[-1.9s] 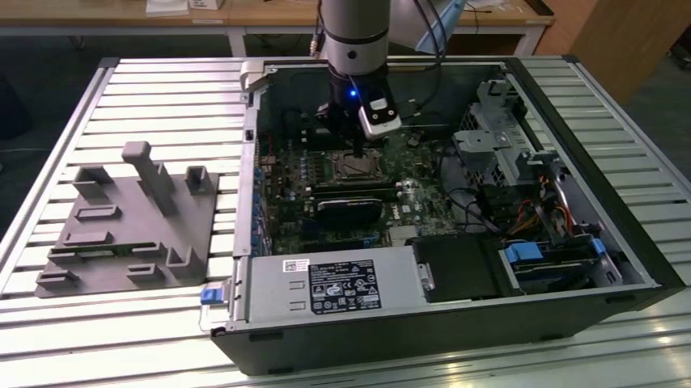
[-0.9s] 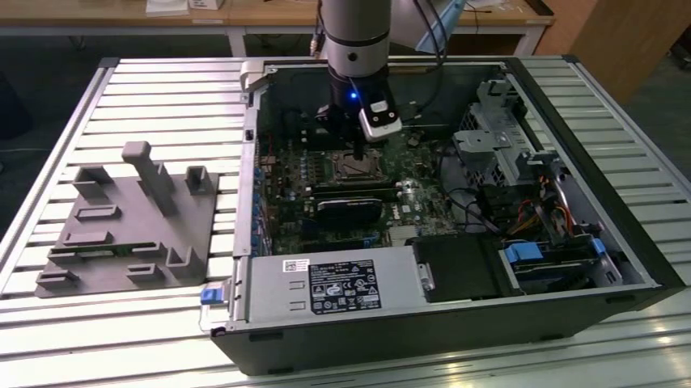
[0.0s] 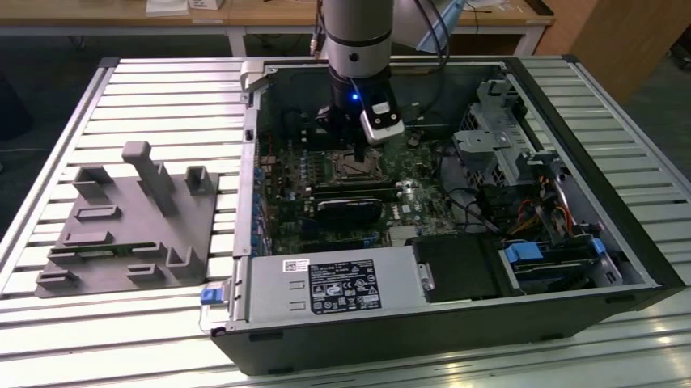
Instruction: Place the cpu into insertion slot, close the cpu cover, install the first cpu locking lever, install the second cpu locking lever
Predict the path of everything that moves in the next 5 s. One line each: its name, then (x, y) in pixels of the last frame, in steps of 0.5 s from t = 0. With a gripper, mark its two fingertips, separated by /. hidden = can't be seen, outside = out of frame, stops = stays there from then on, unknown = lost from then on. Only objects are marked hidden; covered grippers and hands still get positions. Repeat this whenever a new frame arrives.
gripper: (360, 164)/(360, 164) (361, 164)/(360, 164) (361, 167)/(361, 167) (363, 171)/(362, 171) (363, 174)/(363, 174) (363, 175)/(363, 175) (362, 176)/(362, 176) (361, 177)/(361, 177) (358, 179)/(357, 179) (352, 181)/(352, 181) (351, 181)/(350, 181)

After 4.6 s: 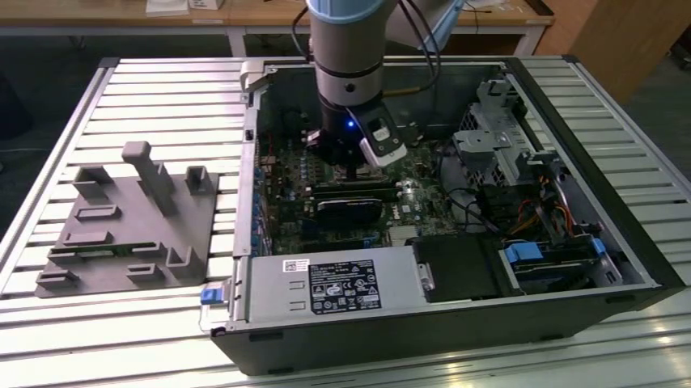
gripper: (352, 181)/(351, 181) (351, 181)/(350, 181) (349, 180)/(349, 180) (349, 181)/(348, 181) (348, 183)/(348, 183) (347, 184)/(347, 184) (344, 184)/(343, 184) (342, 185)/(341, 185) stops

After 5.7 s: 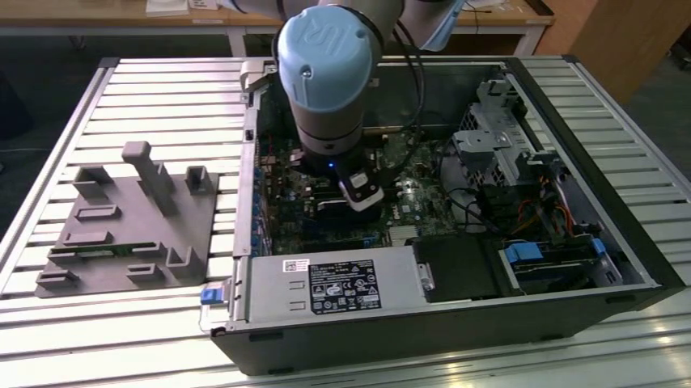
gripper: (336, 185)/(335, 185) (334, 185)/(334, 185) (333, 186)/(333, 186) (333, 185)/(333, 185) (333, 181)/(333, 181) (336, 181)/(335, 181) (340, 185)/(339, 185) (345, 187)/(345, 187) (350, 185)/(349, 185) (351, 179)/(350, 179) (354, 174)/(354, 174)

